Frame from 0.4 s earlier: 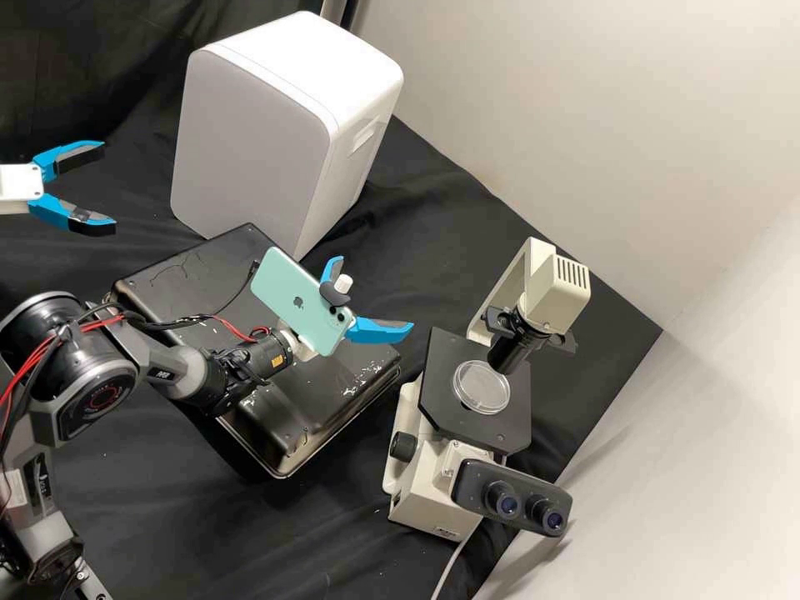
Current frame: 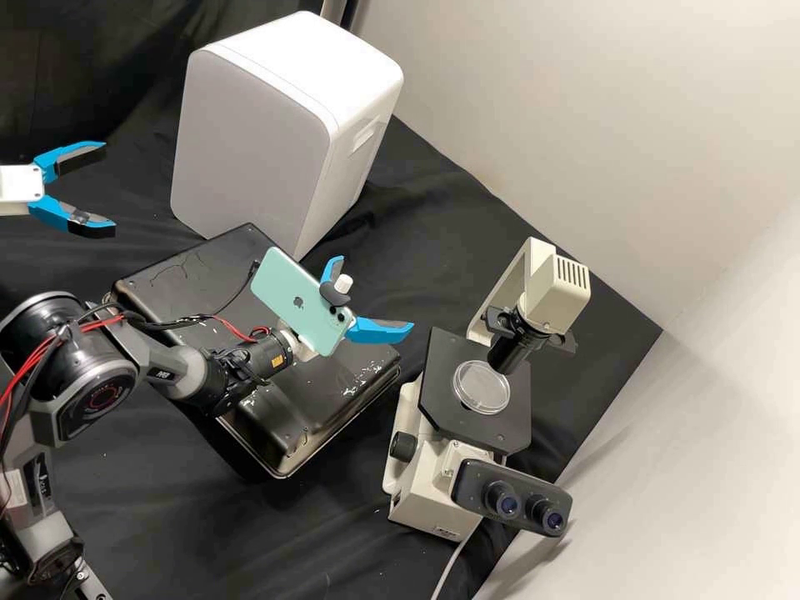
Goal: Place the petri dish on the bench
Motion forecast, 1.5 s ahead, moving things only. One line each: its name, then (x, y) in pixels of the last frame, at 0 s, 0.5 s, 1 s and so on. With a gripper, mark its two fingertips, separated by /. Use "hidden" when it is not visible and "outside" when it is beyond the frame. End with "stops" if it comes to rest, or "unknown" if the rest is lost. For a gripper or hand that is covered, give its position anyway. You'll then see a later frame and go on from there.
right gripper: (341, 259)/(412, 326) (372, 284)/(438, 360) (386, 310)/(449, 388) (405, 330)/(465, 412)

